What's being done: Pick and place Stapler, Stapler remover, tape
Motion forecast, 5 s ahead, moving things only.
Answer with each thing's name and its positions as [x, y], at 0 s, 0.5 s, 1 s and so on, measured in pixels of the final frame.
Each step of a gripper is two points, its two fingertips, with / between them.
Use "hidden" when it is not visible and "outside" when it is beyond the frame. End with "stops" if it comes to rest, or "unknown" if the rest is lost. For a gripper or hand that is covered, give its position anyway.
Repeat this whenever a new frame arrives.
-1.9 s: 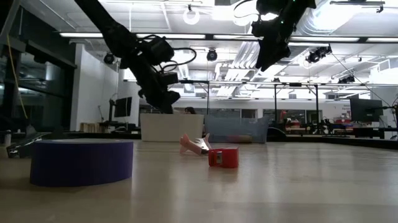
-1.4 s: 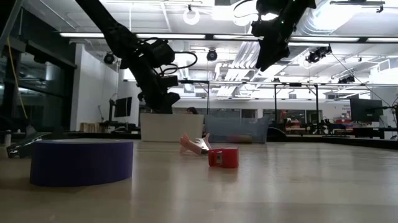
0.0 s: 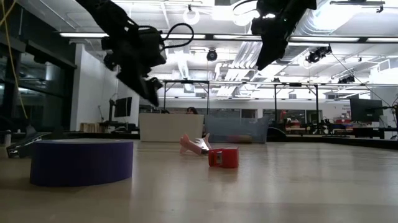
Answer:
black stapler: [35, 144] [35, 144] [35, 144] [35, 144] [35, 144] [35, 144] [35, 144] [35, 144] [37, 144] [39, 144] [60, 140]
robot's left gripper: [158, 106]/[148, 99] [114, 113]/[87, 104] [99, 114]/[62, 109] [84, 113]/[35, 107] [90, 123]/[35, 123] [84, 141]/[28, 138] [76, 141]/[15, 138] [75, 154]/[14, 150] [67, 154]/[32, 152] [68, 155]/[41, 154] [92, 151]/[65, 154]

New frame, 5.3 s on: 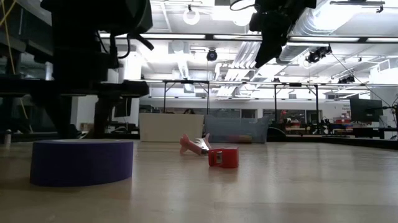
black stapler: [76, 138] [108, 133] [173, 108] [175, 103] [177, 99] hidden hidden hidden hidden hidden hidden
robot's left gripper: [103, 149]/[78, 153] [126, 141]/[107, 148] [170, 105]/[168, 112] [179, 93]/[182, 98] [171, 104]/[175, 107] [165, 117]/[171, 119] [164, 118]/[174, 120] [167, 115]/[178, 116] [196, 102]/[188, 99] [203, 101]/[183, 108] [209, 93]/[184, 102]
robot's right gripper: [257, 62]/[256, 67] [257, 62]/[256, 67] [257, 62]/[256, 67] [257, 62]/[256, 67] [259, 65]/[261, 70] [260, 67]/[263, 72] [259, 67]/[264, 72] [260, 67]/[264, 72] [274, 71]/[273, 75] [278, 72]/[276, 75] [290, 73]/[287, 77]

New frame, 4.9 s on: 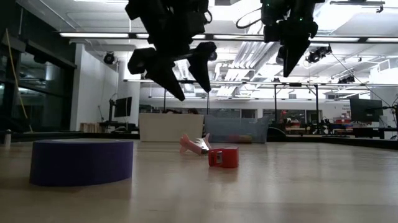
pink staple remover: [195, 145] [195, 145] [195, 145] [195, 145] [195, 145] [194, 145] [194, 144] [200, 138] [205, 131] [193, 113] [181, 116]
robot's left gripper: [209, 91]/[185, 99] [211, 107]/[178, 119] [209, 123]/[176, 134] [213, 124]/[177, 135] [217, 137]/[181, 150] [214, 147]/[177, 156] [206, 149]/[181, 155] [200, 152]/[187, 154] [203, 133]/[195, 135] [188, 110]/[185, 113] [175, 114]/[174, 116]

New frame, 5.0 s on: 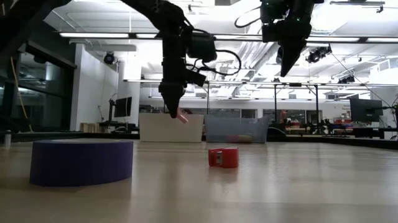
pink staple remover: [181, 116] [175, 109] [170, 113] hidden hidden hidden hidden hidden hidden hidden hidden
robot's left gripper: [175, 114]/[174, 116] [169, 106]/[169, 108] [163, 111]/[165, 111] [165, 122]/[167, 123] [166, 125]/[170, 126] [167, 124]/[171, 125] [164, 114]/[168, 114] [164, 110]/[168, 111] [161, 104]/[166, 104] [158, 103]/[162, 103] [159, 103]/[162, 103]
robot's right gripper: [284, 73]/[283, 77] [277, 72]/[276, 76] [269, 70]/[269, 74] [266, 71]/[268, 74] [267, 72]/[270, 75] [267, 72]/[270, 75] [257, 62]/[256, 67] [246, 50]/[239, 55] [242, 51]/[230, 57] [252, 75]/[226, 77] [238, 117]/[206, 113]

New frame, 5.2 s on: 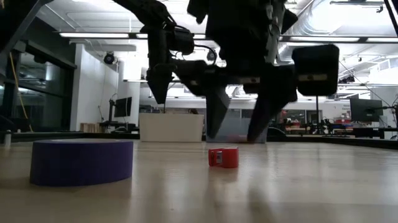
small red tape dispenser: [223, 157] [223, 157] [223, 157] [229, 157] [230, 123] [232, 93] [237, 90] [229, 88] [229, 111] [228, 113] [231, 131]
robot's left gripper: [159, 103]/[163, 103] [160, 104]/[163, 103] [160, 104]/[163, 103] [159, 104]/[163, 103] [158, 104]/[163, 103] [160, 104]/[164, 103] [165, 103]/[169, 103] [167, 103]/[171, 102] stops
robot's right gripper: [247, 138]/[212, 134] [249, 145]/[213, 140] [247, 158]/[216, 153] [239, 162]/[226, 160] [235, 126]/[229, 126] [231, 91]/[228, 92] [236, 93]/[236, 93] [225, 87]/[227, 88] [226, 110]/[228, 111] [225, 111]/[230, 112] [222, 109]/[230, 113]

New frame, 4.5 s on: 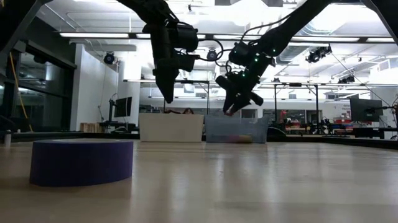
small red tape dispenser: [228, 113] [231, 131] [233, 138] stops
purple tape roll: [81, 162] [81, 162] [81, 162] [81, 162] [81, 162] [81, 162] [81, 162] [81, 162] [84, 160] [92, 154] [99, 148]
robot's left gripper: [169, 103]/[171, 101] [170, 103]/[170, 101] [167, 103]/[168, 102] [150, 103]/[152, 101] [134, 108]/[136, 105] [119, 103]/[121, 97] [107, 97]/[116, 89] [79, 130]/[85, 119] [87, 143]/[92, 128] [80, 169]/[82, 162] [80, 176]/[81, 176]
robot's right gripper: [225, 111]/[230, 112] [222, 109]/[230, 113] [227, 92]/[235, 96] [240, 77]/[246, 80] [258, 64]/[262, 67] [263, 56]/[266, 60] [264, 54]/[267, 60] [268, 58]/[271, 63] stops

